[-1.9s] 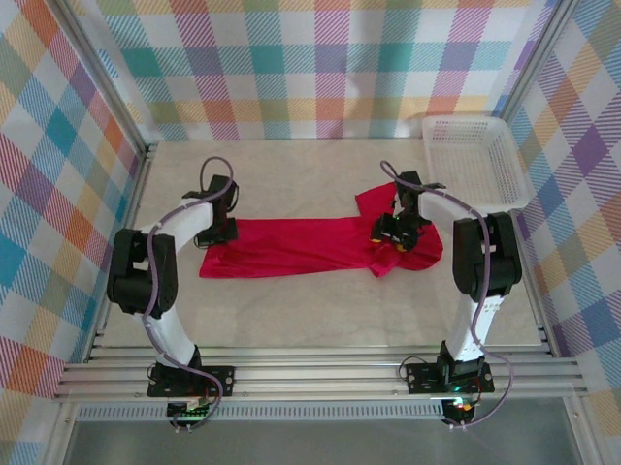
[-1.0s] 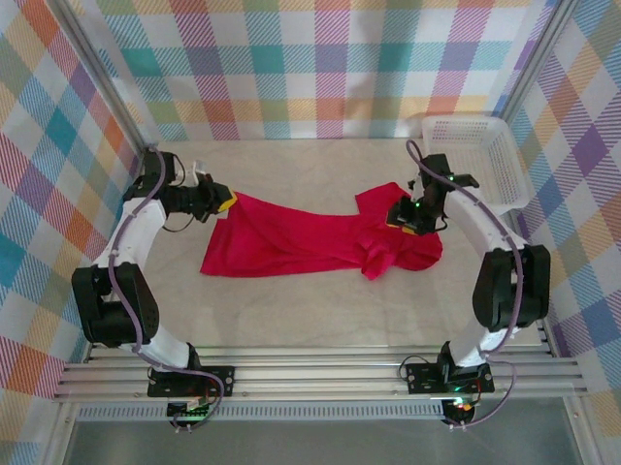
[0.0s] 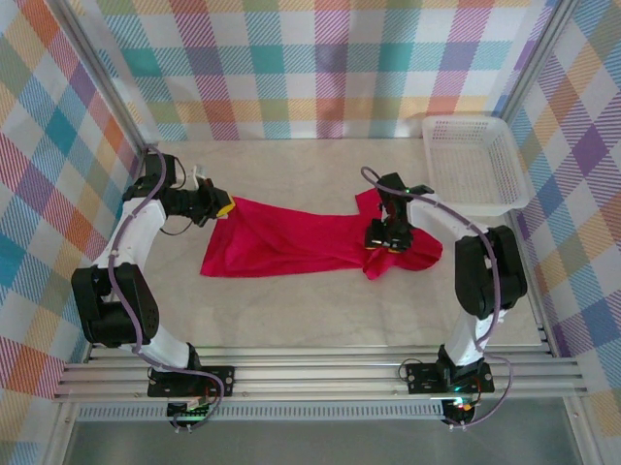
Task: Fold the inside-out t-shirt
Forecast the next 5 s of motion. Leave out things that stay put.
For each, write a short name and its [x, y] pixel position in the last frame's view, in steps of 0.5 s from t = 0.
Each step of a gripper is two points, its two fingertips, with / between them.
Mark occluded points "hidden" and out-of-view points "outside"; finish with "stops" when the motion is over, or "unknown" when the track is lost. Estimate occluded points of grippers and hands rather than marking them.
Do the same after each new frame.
red t-shirt: [323, 239] [317, 217] [318, 207] [322, 229] [322, 229] [322, 229] [314, 202] [304, 166] [301, 158] [304, 175] [306, 180]
robot's left gripper: [233, 204]/[233, 204] [198, 178]/[198, 178] [173, 187]/[174, 187] [175, 213]/[175, 213] [178, 218]/[178, 218] [178, 218]/[178, 218] [178, 217]/[178, 217] [144, 125]/[144, 124] [139, 125]/[139, 125] [117, 97]/[117, 97] [84, 87]/[84, 87]
robot's right gripper: [371, 246]/[388, 249] [402, 169]/[403, 169] [423, 176]/[424, 176] [423, 224]/[430, 226] [361, 257]/[376, 263] [353, 259]/[363, 263] [353, 246]/[354, 246] [441, 83]/[441, 83] [442, 105]/[442, 105] [473, 91]/[474, 91] [504, 89]/[504, 89]

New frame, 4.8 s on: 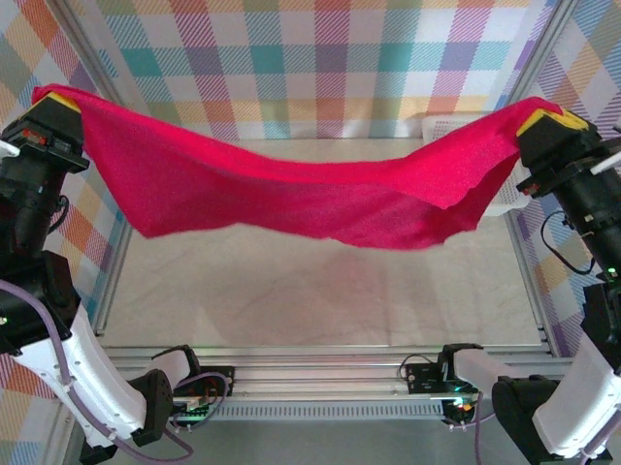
red t-shirt: [307, 186] [305, 169] [304, 151] [303, 134] [304, 152] [305, 159] [311, 97] [311, 162] [311, 222] [312, 228] [314, 233]
robot's left gripper: [63, 89]/[63, 89] [131, 106]/[131, 106] [143, 87]/[143, 86] [140, 86]/[140, 86] [142, 92]/[142, 92] [172, 87]/[172, 87] [143, 27]/[143, 27] [191, 194]/[191, 194] [199, 262]/[199, 262] [175, 270]/[185, 257] [211, 230]/[219, 222]
robot's right gripper: [528, 100]/[529, 100] [451, 84]/[451, 84] [453, 56]/[453, 56] [454, 67]/[455, 67] [451, 76]/[451, 76] [428, 50]/[428, 50] [456, 17]/[456, 17] [408, 175]/[408, 175] [403, 266]/[403, 267] [419, 260]/[427, 270] [382, 224]/[393, 235]

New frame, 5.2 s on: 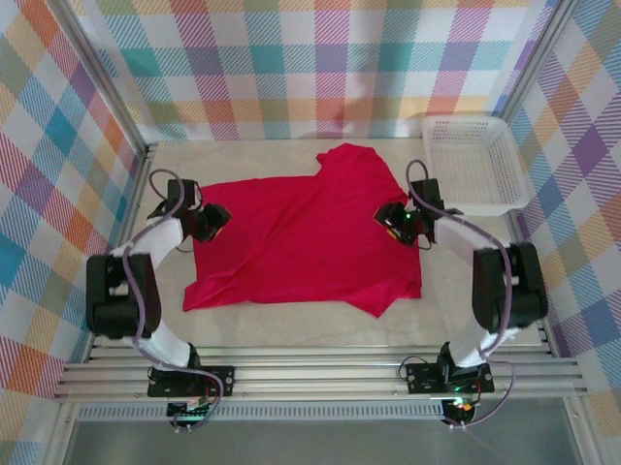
red t-shirt: [314, 235] [311, 225] [308, 216] [308, 215] [308, 215] [308, 215] [316, 232] [317, 234] [313, 223] [309, 211] [307, 204]
robot's left gripper: [221, 226]/[228, 219] [230, 198]/[235, 191] [230, 171]/[236, 163] [209, 187]/[218, 179] [216, 244]/[224, 236] [215, 239]/[223, 232] [215, 235]/[222, 227] [219, 234]/[227, 227] [229, 229]/[236, 221] [223, 188]/[229, 180] [218, 189]/[226, 180]
robot's right gripper: [378, 218]/[388, 229] [370, 192]/[378, 203] [370, 153]/[380, 163] [371, 233]/[384, 239] [361, 282]/[375, 286] [365, 285]/[365, 285] [366, 317]/[367, 318] [371, 286]/[392, 294] [376, 246]/[396, 258] [364, 193]/[380, 205] [365, 183]/[382, 196]

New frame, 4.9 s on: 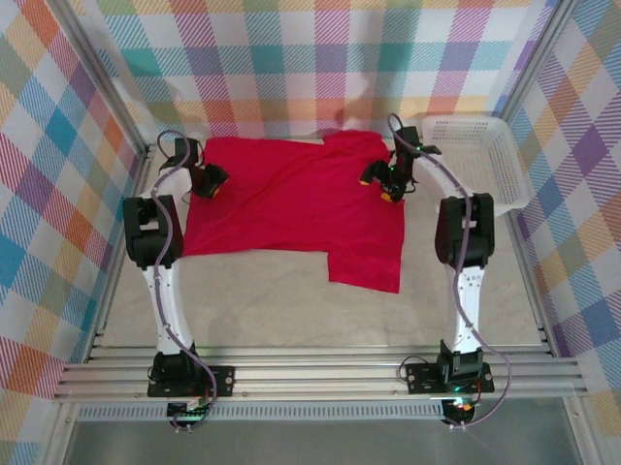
red t-shirt: [306, 201] [311, 214] [315, 226] [316, 229] [315, 228] [309, 226] [303, 224] [301, 225] [315, 234] [315, 234] [318, 230]
robot's left gripper: [219, 188]/[226, 180] [225, 218]/[234, 209] [219, 257]/[227, 247] [236, 192]/[246, 185] [241, 206]/[251, 198] [218, 236]/[227, 227] [233, 254]/[241, 244] [227, 242]/[236, 232] [225, 220]/[235, 211] [217, 213]/[229, 205] [222, 187]/[234, 178]
robot's right gripper: [365, 182]/[382, 195] [356, 226]/[374, 238] [375, 268]/[394, 280] [371, 236]/[390, 249] [363, 246]/[383, 259] [352, 213]/[372, 226] [349, 194]/[368, 205] [366, 217]/[386, 229] [373, 243]/[395, 257] [364, 192]/[382, 206] [382, 172]/[398, 186]

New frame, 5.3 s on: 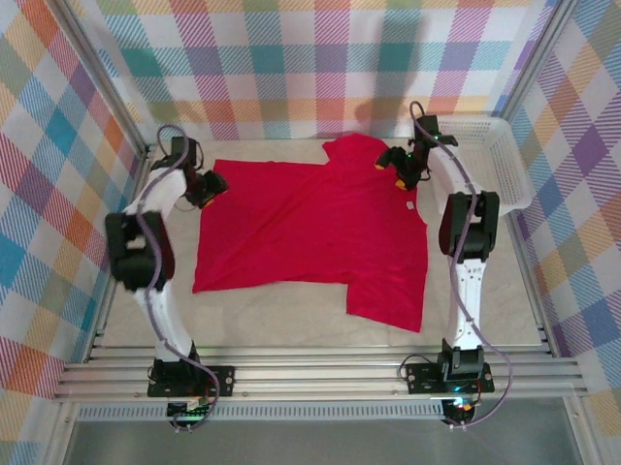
red t-shirt: [321, 227] [321, 227] [321, 227] [321, 227] [321, 227] [320, 224] [320, 221] [310, 190] [303, 177] [306, 225] [316, 244]
robot's left gripper: [211, 199]/[223, 191] [198, 280]/[207, 272] [191, 290]/[202, 279] [195, 285]/[195, 285] [199, 267]/[199, 267] [203, 265]/[203, 265] [200, 254]/[200, 254] [165, 160]/[165, 160] [93, 100]/[93, 100] [123, 97]/[123, 97] [201, 166]/[201, 166]
robot's right gripper: [378, 168]/[395, 183] [360, 225]/[378, 238] [372, 246]/[391, 258] [391, 280]/[412, 290] [403, 315]/[420, 325] [408, 315]/[425, 326] [406, 315]/[406, 315] [424, 172]/[424, 172] [531, 110]/[531, 111] [487, 70]/[487, 70] [397, 130]/[397, 130]

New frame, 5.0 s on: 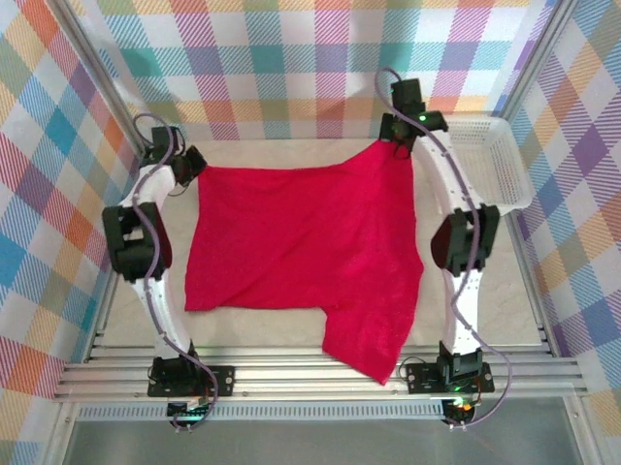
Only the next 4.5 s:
robot's left gripper: [201, 165]/[201, 165] [197, 164]/[216, 147] [239, 207]/[261, 188] [228, 249]/[252, 231] [188, 222]/[218, 203] [176, 230]/[203, 208] [179, 230]/[205, 208] [179, 229]/[205, 207] [182, 227]/[207, 207] [193, 226]/[218, 206]
robot's right gripper: [398, 129]/[398, 129] [383, 143]/[400, 151] [351, 191]/[367, 200] [365, 254]/[381, 264] [362, 178]/[371, 183] [366, 176]/[376, 180] [364, 181]/[372, 185] [367, 180]/[367, 180] [345, 128]/[354, 134] [356, 150]/[367, 158]

